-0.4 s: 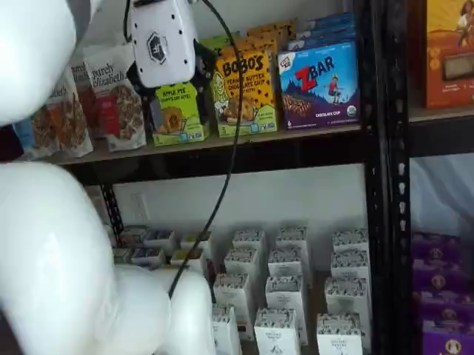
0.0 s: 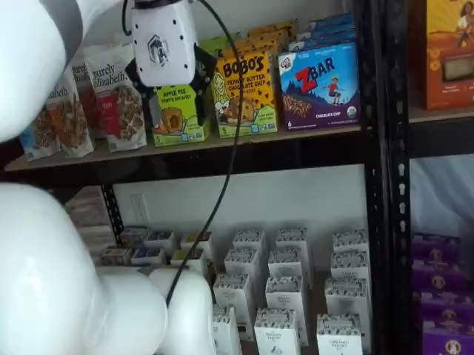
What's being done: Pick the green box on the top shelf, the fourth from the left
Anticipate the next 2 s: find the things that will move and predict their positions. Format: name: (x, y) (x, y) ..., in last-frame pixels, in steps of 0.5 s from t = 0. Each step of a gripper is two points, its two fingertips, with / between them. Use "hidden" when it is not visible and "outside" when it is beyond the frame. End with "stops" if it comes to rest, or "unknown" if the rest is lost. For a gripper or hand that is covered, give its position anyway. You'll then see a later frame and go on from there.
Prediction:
white robot gripper with black fingers: (151, 130)/(201, 126) (147, 127)/(196, 124) (140, 117)/(185, 115) (140, 106)/(183, 103) (139, 100)/(181, 96)

